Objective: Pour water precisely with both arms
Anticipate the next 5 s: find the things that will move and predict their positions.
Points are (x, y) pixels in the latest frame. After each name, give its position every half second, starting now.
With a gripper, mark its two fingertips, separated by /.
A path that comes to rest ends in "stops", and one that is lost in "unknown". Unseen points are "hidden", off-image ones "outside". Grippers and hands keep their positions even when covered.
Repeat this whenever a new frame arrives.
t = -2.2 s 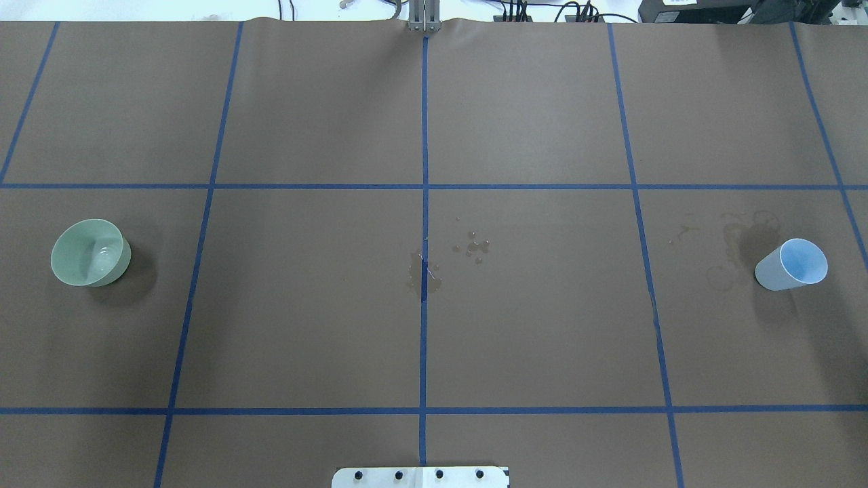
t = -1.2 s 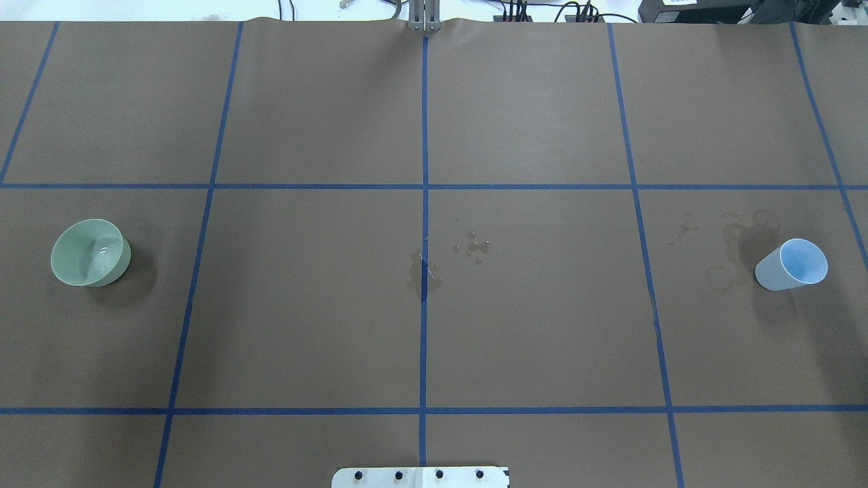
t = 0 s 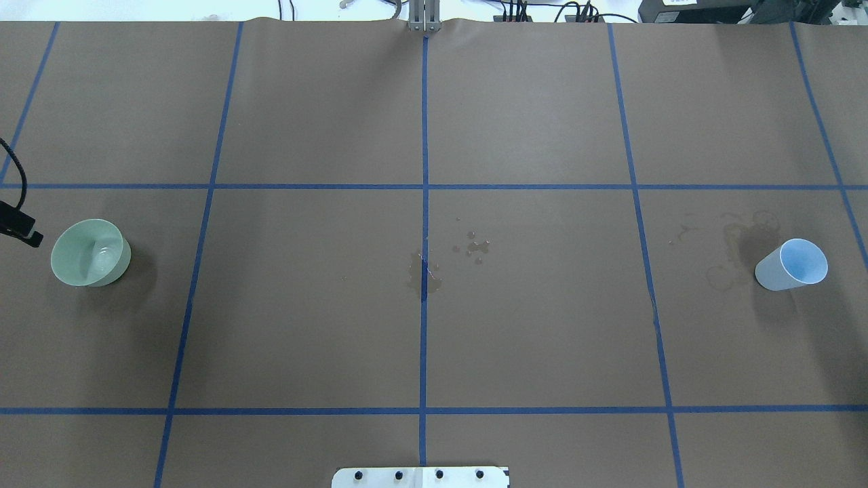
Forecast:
pale green bowl: (91, 252) (91, 252) (91, 252) (182, 250) (297, 247) (408, 244) (416, 245) (423, 246) stops
robot's left gripper: outside/(34, 243) (35, 253)/(81, 257) (54, 259)/(80, 260) (116, 241)/(118, 241) (268, 227)/(269, 227) (378, 258)/(380, 258) (400, 263)/(401, 263) (396, 259)/(398, 259) (395, 259)/(396, 258) (385, 254)/(403, 248) (349, 248)/(395, 231)

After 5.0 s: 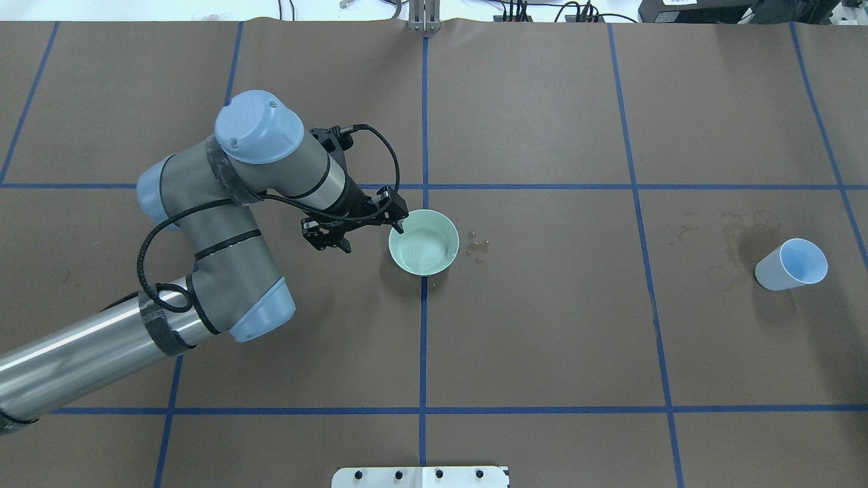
robot's left gripper: (352, 247)/(397, 231) (313, 259)/(364, 240) (306, 262)/(357, 243) stops
robot's right gripper: outside outside outside outside (849, 298)/outside (816, 303)/(843, 275) (797, 301)/(826, 273) (791, 296)/(822, 267) (788, 293)/(819, 265) (772, 287)/(804, 259) (770, 282)/(802, 253)

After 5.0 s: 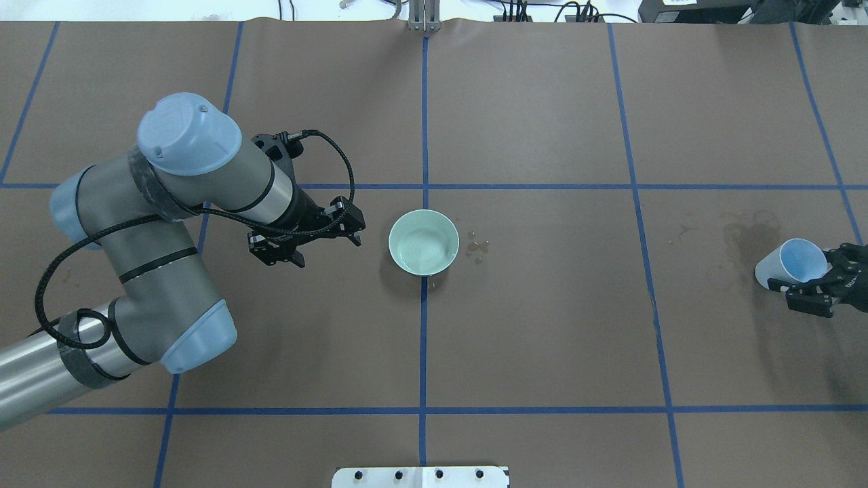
light blue cup: (792, 264) (792, 264) (791, 262) (777, 250) (749, 229) (700, 212) (610, 206) hidden hidden hidden hidden
robot's left gripper: (304, 261)/(356, 242) (304, 260)/(355, 241) (304, 260)/(355, 241) (304, 259)/(355, 240) (302, 254)/(353, 235) (290, 238)/(341, 218) (274, 219)/(325, 200) (260, 211)/(310, 194) (247, 215)/(297, 198) (217, 221)/(267, 207) (149, 213)/(200, 202)
robot's right gripper: (770, 282)/(802, 253) (771, 280)/(803, 253) (772, 275)/(798, 252) (764, 266)/(787, 245) (734, 241)/(758, 220) (684, 223)/(712, 204) (590, 213)/(620, 196) (501, 243)/(535, 223) (475, 266)/(503, 239) (460, 257)/(480, 224) (466, 254)/(477, 218)

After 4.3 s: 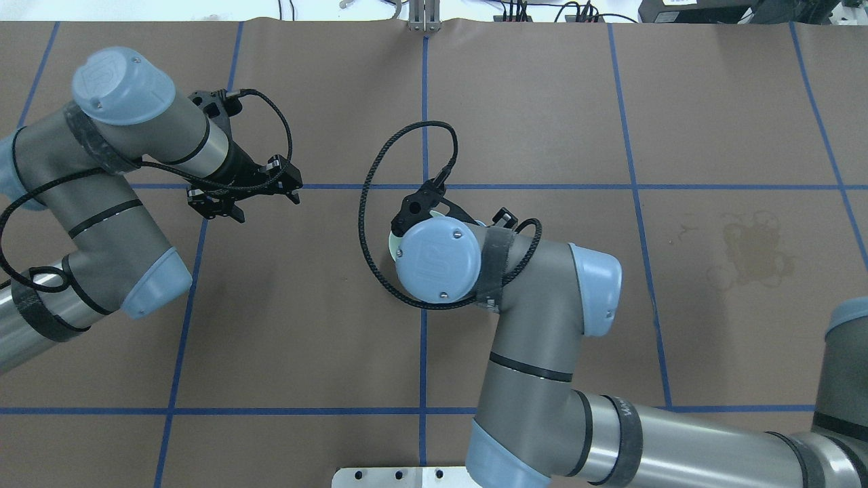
light blue cup: hidden hidden (462, 229) (464, 227) (473, 221) (480, 215) (473, 214) (483, 205) (543, 201) (629, 204) (711, 209)
robot's left gripper: (236, 219)/(287, 203) (178, 219)/(229, 207) (133, 208)/(185, 196) (127, 206)/(179, 193) (126, 206)/(178, 193) (125, 207)/(176, 194) (125, 207)/(176, 194) (128, 204)/(179, 191) (142, 196)/(193, 184) (155, 187)/(206, 174) (164, 183)/(215, 168)
robot's right gripper: (464, 264)/(488, 233) (463, 253)/(478, 218) (466, 251)/(473, 214) (457, 242)/(460, 205) (469, 239)/(469, 201) (480, 231)/(478, 192) (475, 230)/(475, 193) (463, 222)/(477, 189) (519, 199)/(554, 178) (612, 187)/(654, 174) (685, 212)/(726, 207)

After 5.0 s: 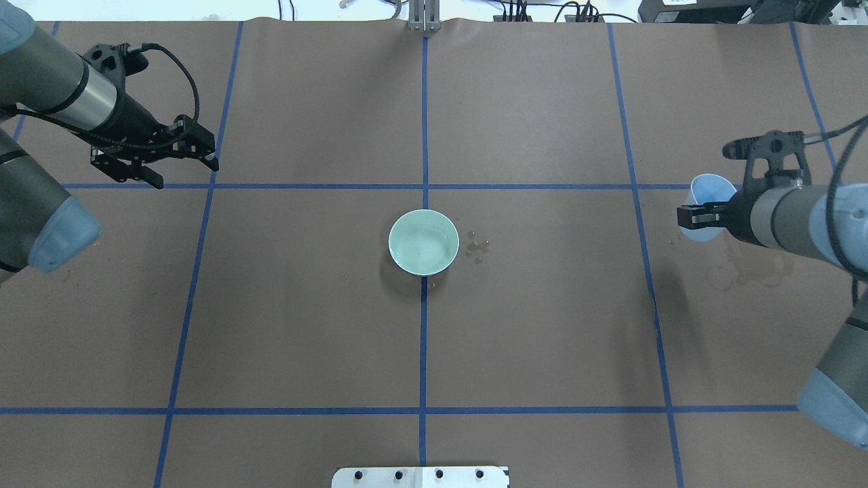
light blue cup: (709, 207) (734, 224) (760, 241) (770, 253) (766, 261) (762, 268) stops
robot's left gripper: (163, 183)/(215, 168) (165, 184)/(217, 168) (167, 183)/(219, 167) (175, 185)/(226, 168) (177, 186)/(228, 169) (177, 185)/(228, 168) (192, 192)/(244, 174) (280, 226)/(331, 211) (362, 254)/(410, 241) (381, 259)/(414, 249) (393, 243)/(394, 243)
robot's right gripper: (681, 210)/(723, 205) (715, 225)/(750, 226) (754, 236)/(790, 238) (747, 259)/(783, 258) (739, 268)/(775, 266) (738, 271)/(788, 268) (746, 272)/(797, 268) (757, 261)/(808, 257) (784, 240)/(834, 235) (794, 231)/(843, 226) (803, 222)/(853, 218)

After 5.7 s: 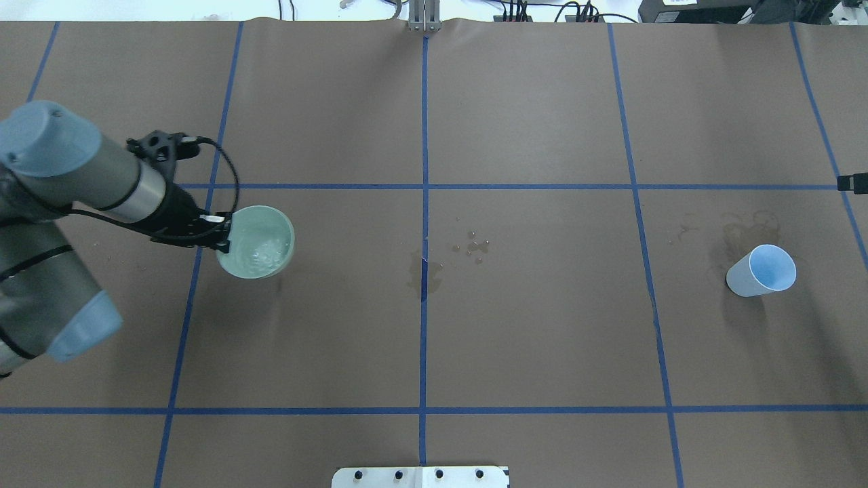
pale green bowl: (256, 243) (121, 260) (94, 264) (79, 267) (66, 270) stops
robot's left gripper: (232, 247)/(233, 247) (87, 260)/(88, 260) (35, 265)/(36, 265) (5, 252)/(34, 256) outside outside outside outside outside outside outside
robot's right gripper: (840, 184)/outside (847, 184)/outside (847, 185)/outside (847, 186)/outside (863, 163)/outside outside outside outside stops

